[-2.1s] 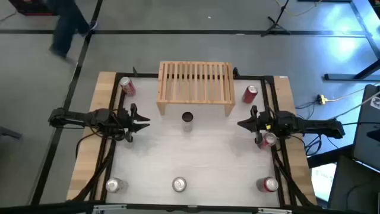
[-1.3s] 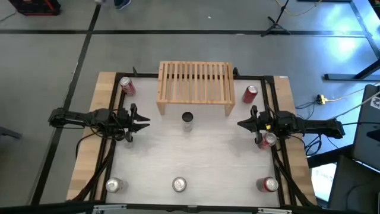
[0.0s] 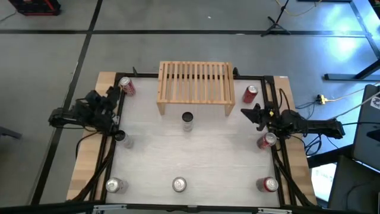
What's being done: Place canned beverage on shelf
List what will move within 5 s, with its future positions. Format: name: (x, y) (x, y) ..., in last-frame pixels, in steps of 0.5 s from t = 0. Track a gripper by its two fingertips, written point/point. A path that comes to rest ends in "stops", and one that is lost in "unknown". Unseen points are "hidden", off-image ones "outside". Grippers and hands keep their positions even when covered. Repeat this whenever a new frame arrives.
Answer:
robot's left gripper: (122, 87)/(121, 89) (121, 64)/(125, 65) (110, 49)/(116, 50) (112, 43)/(121, 44) (128, 52)/(135, 53) (126, 53)/(134, 55) (125, 59)/(138, 63) (125, 71)/(137, 75) (120, 77)/(131, 83) (121, 80)/(131, 86) (124, 85)/(135, 91)
robot's right gripper: (241, 110)/(241, 110) (253, 94)/(253, 94) (251, 88)/(251, 88) (246, 85)/(246, 85) (246, 81)/(246, 81) stops

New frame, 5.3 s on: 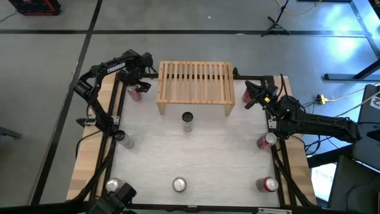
red and white soda can: (134, 92) (135, 92) (134, 82) (141, 64) (158, 62) (164, 65) (164, 72) (166, 75) (170, 75) (168, 74) (167, 73)
robot's left gripper: (129, 88)/(140, 93) (130, 89)/(138, 94) (129, 77)/(137, 82) (134, 61)/(142, 66) (148, 60)/(156, 65) (157, 62)/(165, 66) (153, 68)/(160, 74) (157, 72)/(161, 80) (163, 69)/(166, 78) (163, 67)/(167, 76) (165, 63)/(169, 72)
robot's right gripper: (245, 82)/(245, 82) (245, 82)/(245, 82) (245, 83)/(245, 83) (243, 84)/(243, 84) (240, 88)/(240, 88) (238, 91)/(238, 91) (238, 91)/(238, 91) (211, 91)/(211, 91) (187, 76)/(187, 76) (179, 77)/(179, 77) (176, 80)/(176, 80)

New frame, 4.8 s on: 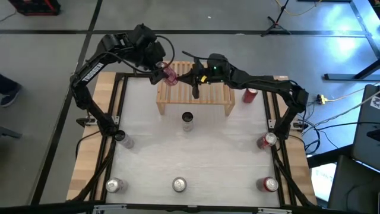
robot's left gripper: (164, 65)/(168, 74) (163, 60)/(168, 69) (160, 63)/(167, 71) (162, 66)/(170, 73) (162, 67)/(171, 75) (162, 62)/(171, 72) (159, 55)/(167, 67) (161, 74)/(167, 88) (171, 100)/(175, 113) (171, 105)/(176, 118) (171, 105)/(176, 118)
robot's right gripper: (177, 80)/(177, 80) (176, 82)/(176, 82) (199, 75)/(199, 75) (200, 79)/(200, 79) (200, 79)/(200, 79) (200, 79)/(200, 79) (212, 79)/(212, 79) (244, 98)/(244, 98) (261, 118)/(263, 115) (266, 135)/(272, 127) (267, 137)/(273, 130)

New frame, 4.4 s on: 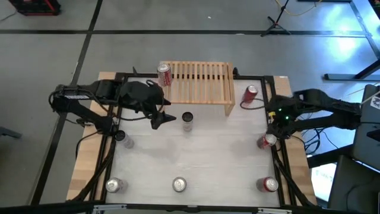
red and white soda can: (267, 141) (267, 141) (267, 141) (267, 141) (267, 141) (267, 141) (266, 141) (265, 141) hidden (245, 146) hidden
robot's left gripper: (171, 104)/(176, 118) (171, 105)/(176, 119) (171, 104)/(176, 117) (171, 104)/(176, 117) (171, 103)/(176, 116) (171, 103)/(176, 116) (171, 103)/(176, 116) (171, 103)/(176, 116) (171, 103)/(176, 117) (170, 115)/(174, 130) (169, 135)/(170, 151)
robot's right gripper: (266, 134)/(272, 126) (267, 137)/(273, 130) (265, 137)/(271, 130) (267, 142)/(272, 132) (268, 142)/(273, 131) (268, 143)/(273, 130) (269, 146)/(273, 132) (267, 147)/(269, 133) (265, 146)/(266, 136) (245, 150)/(245, 140) (229, 154)/(230, 144)

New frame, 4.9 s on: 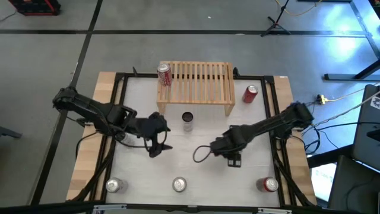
red and white soda can: hidden hidden hidden (212, 150) (212, 150) (212, 151) (210, 153) (196, 130) (185, 114) (176, 102) (166, 90)
robot's left gripper: (170, 132)/(172, 148) (164, 144)/(162, 160) (163, 144)/(161, 161) (164, 144)/(161, 161) (165, 142)/(162, 159) (165, 140)/(164, 158) (165, 138)/(165, 155) (156, 117)/(157, 132) (144, 102)/(145, 117) (142, 99)/(144, 115) (142, 99)/(144, 114)
robot's right gripper: (233, 154)/(234, 144) (215, 154)/(217, 144) (213, 158)/(215, 142) (217, 160)/(221, 143) (219, 164)/(224, 151) (213, 158)/(218, 144) (205, 157)/(208, 147) (190, 138)/(193, 127) (171, 98)/(177, 88) (160, 90)/(166, 82) (158, 89)/(164, 81)

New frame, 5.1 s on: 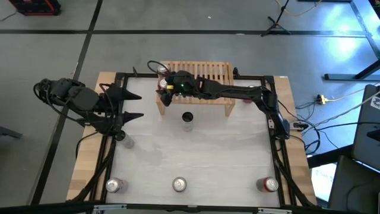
red and white soda can: (164, 88) (168, 90) (171, 92) (173, 92) (174, 92) (174, 92) (174, 92) (174, 92) (171, 92) (166, 90) (163, 89)
robot's right gripper: (158, 89)/(164, 81) (157, 89)/(165, 80) (162, 91)/(169, 79) (163, 91)/(170, 80) (165, 86)/(172, 74) (175, 90)/(181, 76) (181, 99)/(186, 86) (172, 98)/(178, 86) (169, 98)/(174, 88) (163, 94)/(169, 84) (160, 95)/(165, 85)

